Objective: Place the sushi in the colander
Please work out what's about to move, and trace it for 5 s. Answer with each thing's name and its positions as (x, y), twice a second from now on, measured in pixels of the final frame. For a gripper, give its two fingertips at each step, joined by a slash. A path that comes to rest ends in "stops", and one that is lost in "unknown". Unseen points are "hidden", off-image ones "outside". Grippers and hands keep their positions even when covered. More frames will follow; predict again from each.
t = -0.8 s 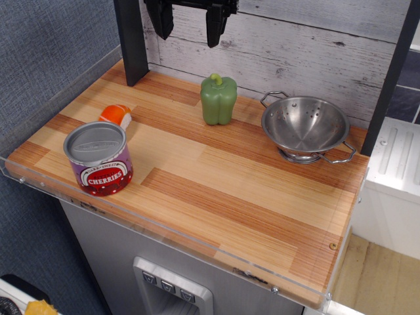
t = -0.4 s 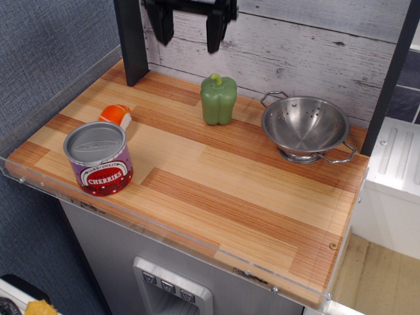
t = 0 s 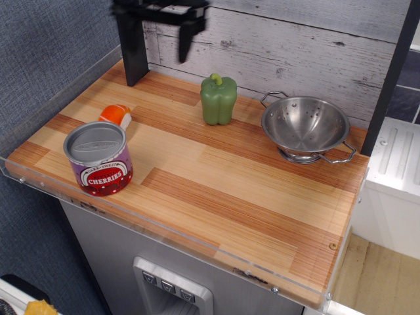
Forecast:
orange and white salmon sushi: (114, 120) (114, 120) (114, 120) (113, 120) (111, 120) (110, 120) (108, 119) (112, 105) (127, 84) (164, 67) (210, 71)
black gripper: (133, 54)/(182, 62) (80, 75)/(127, 84) (82, 91)/(125, 100) (81, 104)/(121, 114) (81, 113)/(120, 122) (88, 116)/(121, 124) (94, 119)/(123, 127) (98, 103)/(128, 111) (113, 82)/(144, 90) (149, 65)/(183, 74) (196, 68)/(229, 78)

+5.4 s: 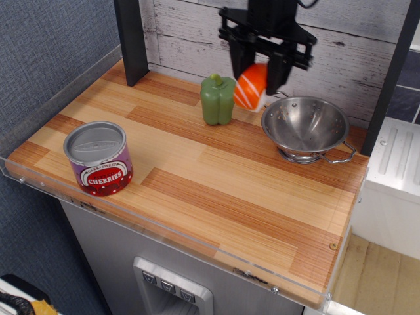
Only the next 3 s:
orange and white salmon sushi: (253, 87) (278, 104) (295, 117) (302, 126) (313, 132) (309, 131) (305, 131)
black gripper: (240, 83)/(271, 94) (266, 100)/(296, 112) (283, 113)/(313, 126) (283, 119)/(315, 134) (265, 106)/(306, 123) (232, 78)/(276, 89) (199, 49)/(246, 56)

